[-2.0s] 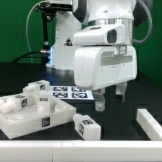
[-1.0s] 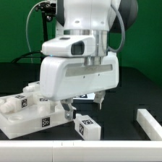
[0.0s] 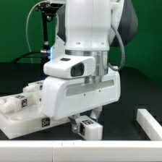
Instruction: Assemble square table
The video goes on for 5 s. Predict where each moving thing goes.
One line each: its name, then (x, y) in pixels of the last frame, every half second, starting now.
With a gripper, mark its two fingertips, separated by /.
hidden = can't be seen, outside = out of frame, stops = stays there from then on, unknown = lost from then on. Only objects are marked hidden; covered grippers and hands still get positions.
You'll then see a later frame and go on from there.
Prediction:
white table leg: (89, 127) (106, 113) (116, 97) (122, 91) (128, 85) (126, 89) (121, 95) (116, 97) (114, 97) (112, 97) (112, 97)
gripper: (79, 132)/(91, 127) (100, 113)/(110, 111) (107, 99)/(117, 97) (121, 83)/(131, 83) (123, 85)/(133, 84) (117, 95)/(125, 94) (116, 96)/(125, 96) (111, 98)/(122, 97) (92, 85)/(113, 83) (90, 79)/(112, 77) (61, 77)/(83, 74)

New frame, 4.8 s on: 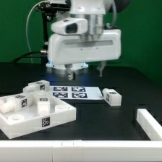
white square tabletop: (30, 112) (30, 112) (30, 112) (30, 112) (30, 112) (30, 112) (30, 112) (32, 112) (37, 111) (50, 113) (74, 123)
white table leg: (17, 103) (17, 103) (17, 103) (17, 103) (17, 103) (17, 103) (17, 103) (19, 103) (24, 102) (37, 103) (63, 114)
white table leg: (44, 106) (44, 106) (44, 106) (44, 106) (44, 106) (44, 106) (44, 106) (45, 106) (50, 105) (63, 107) (87, 121)
gripper: (72, 79)/(93, 76) (62, 77)/(84, 73) (23, 78)/(47, 73) (15, 82)/(38, 76) outside/(20, 95) outside/(21, 99) outside/(17, 107) outside/(19, 114) (3, 120)/(11, 117) (15, 118)/(17, 117) (33, 131)/(35, 131)

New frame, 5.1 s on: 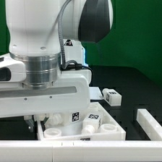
white square tabletop: (78, 125) (99, 126) (104, 126) (109, 127) (114, 127) stops
white table leg: (68, 116) (88, 117) (92, 118) (98, 119) (104, 118) stops
white table leg: (92, 124) (113, 126) (117, 126) (123, 127) (128, 128) stops
gripper: (37, 132)/(39, 131) (60, 132)/(63, 132) (64, 131)/(67, 131) (69, 130)/(71, 130) (72, 131)/(75, 131) (62, 124)/(89, 127) (67, 110)/(99, 115) (80, 110)/(109, 118) (83, 110)/(112, 118) (98, 104)/(123, 114) (97, 106)/(121, 116)

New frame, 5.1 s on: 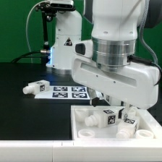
white table leg: (104, 118) (104, 118) (104, 118) (104, 118) (104, 118) (104, 118) (104, 118) (101, 111) (92, 92) (88, 87) (65, 91)
white table leg: (128, 128) (129, 128) (129, 128) (130, 129) stops
gripper: (97, 107)/(121, 117) (99, 108)/(123, 117) (94, 105)/(119, 114) (95, 109)/(120, 118) (95, 110)/(120, 118) (92, 110)/(117, 118) (98, 114)/(123, 122) (105, 116)/(116, 120) (94, 97)/(105, 99) (86, 86)/(98, 87) (66, 89)/(74, 92)

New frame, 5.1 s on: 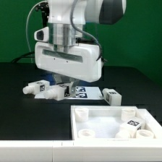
white table leg: (60, 92) (60, 92) (57, 95) (56, 98) stops
gripper: (61, 90)/(69, 93) (61, 90)/(69, 93) (58, 95)/(62, 98) (56, 94)/(66, 100) (69, 82)/(86, 86) (77, 82)/(96, 87) (99, 86)/(125, 92) (105, 94)/(135, 101) (113, 102)/(146, 109) (114, 115)/(146, 123) (114, 120)/(145, 129)

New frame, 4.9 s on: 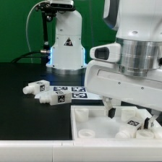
white table leg: (131, 129) (131, 129) (126, 129) (121, 112) (113, 100) (80, 84) (70, 84) (37, 89) (19, 94) (10, 100) (11, 101)
gripper: (114, 119)/(145, 128) (115, 120)/(144, 129) (122, 122)/(136, 126) (117, 108)/(129, 111) (108, 93)/(120, 96) (72, 78)/(84, 80) (65, 78)/(75, 80) (26, 84)/(36, 86) (17, 87)/(27, 89) (7, 95)/(17, 97) (2, 93)/(25, 97)

